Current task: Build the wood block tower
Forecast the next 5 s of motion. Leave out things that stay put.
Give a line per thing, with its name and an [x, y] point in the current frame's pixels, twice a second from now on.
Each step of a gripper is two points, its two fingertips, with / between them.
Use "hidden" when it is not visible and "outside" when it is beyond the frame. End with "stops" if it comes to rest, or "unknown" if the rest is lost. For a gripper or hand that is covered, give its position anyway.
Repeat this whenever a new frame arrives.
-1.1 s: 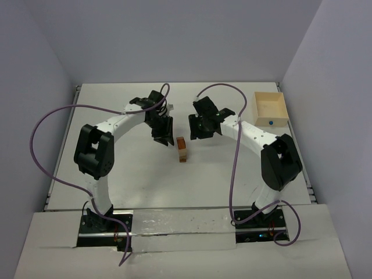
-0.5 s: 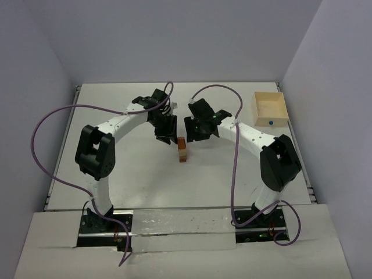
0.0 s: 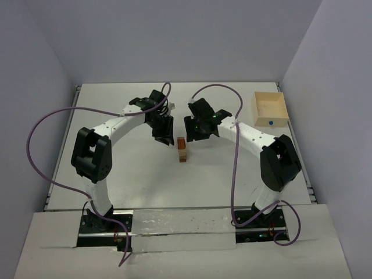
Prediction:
robot's left gripper: [169, 144]/[174, 144] [170, 146]/[174, 146] [172, 150]/[175, 150] [172, 152]/[177, 151] [171, 152]/[178, 151] [172, 152]/[178, 151] [167, 149]/[171, 148] [170, 144]/[176, 143] [171, 144]/[177, 144] [170, 145]/[172, 144] [174, 146]/[177, 146]

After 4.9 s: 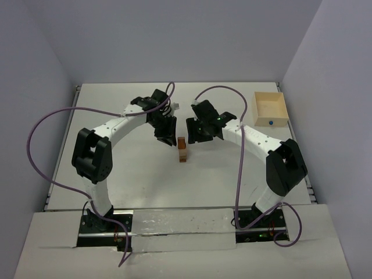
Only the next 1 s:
robot's left gripper: [172, 145]/[176, 145] [174, 146]/[178, 146] [153, 130]/[164, 129]
robot's right gripper: [189, 142]/[199, 140] [189, 142]/[199, 141] [200, 133]/[213, 132]

